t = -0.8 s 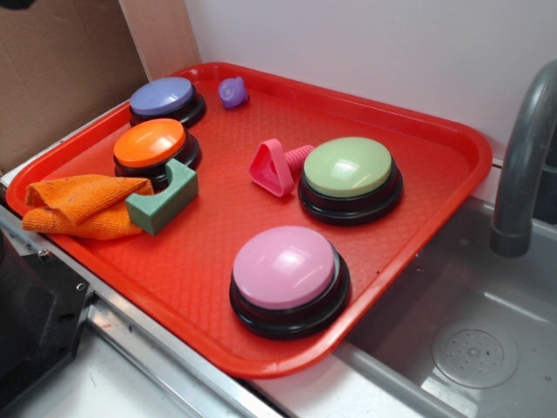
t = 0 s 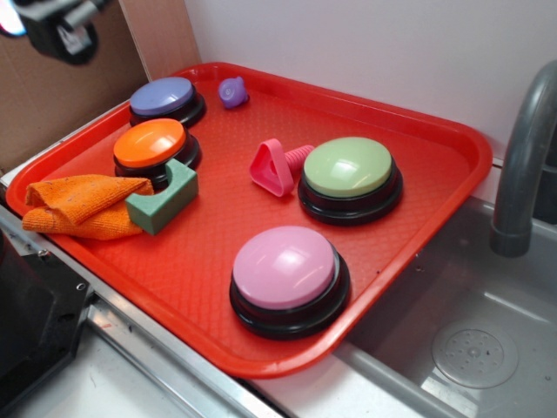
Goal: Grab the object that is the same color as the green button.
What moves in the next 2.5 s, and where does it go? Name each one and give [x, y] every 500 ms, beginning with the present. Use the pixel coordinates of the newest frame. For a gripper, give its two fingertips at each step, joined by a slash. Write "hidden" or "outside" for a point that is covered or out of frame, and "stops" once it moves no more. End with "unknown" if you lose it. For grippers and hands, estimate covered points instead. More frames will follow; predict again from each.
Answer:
robot's right gripper: [30, 43]/[83, 62] [87, 116]/[141, 140] [117, 163]/[173, 189] [146, 190]/[200, 216] [152, 198]/[191, 215] [155, 206]/[180, 217]

